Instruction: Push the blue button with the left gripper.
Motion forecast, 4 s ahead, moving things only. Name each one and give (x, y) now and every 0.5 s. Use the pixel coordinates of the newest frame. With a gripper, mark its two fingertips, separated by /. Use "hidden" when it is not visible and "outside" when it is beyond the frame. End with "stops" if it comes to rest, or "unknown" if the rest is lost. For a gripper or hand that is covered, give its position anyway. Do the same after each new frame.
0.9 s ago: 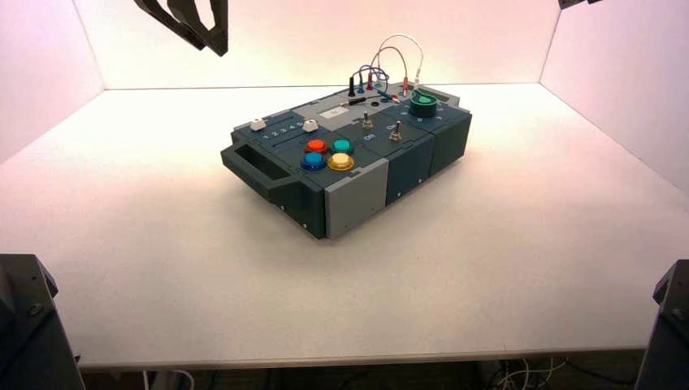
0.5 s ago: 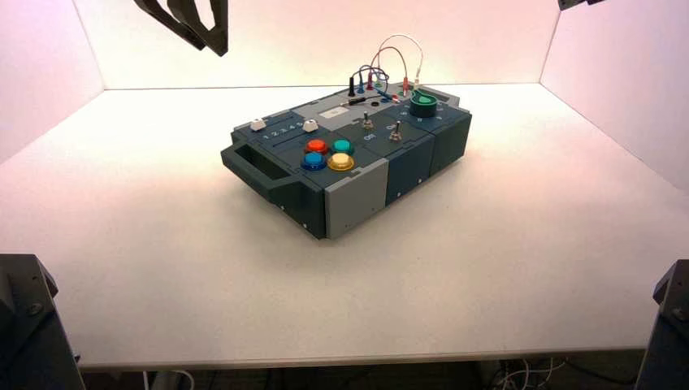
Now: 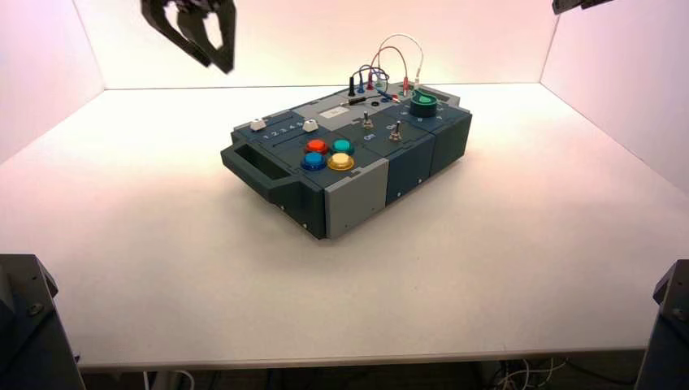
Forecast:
robot's left gripper: (189, 49)/(241, 70) (256, 81)/(256, 82) (291, 127)/(291, 127) (305, 139)/(305, 139) (320, 156)/(320, 157) (323, 158)/(323, 159) (327, 158)/(327, 158) (314, 90)/(319, 93) (273, 83)/(315, 118)

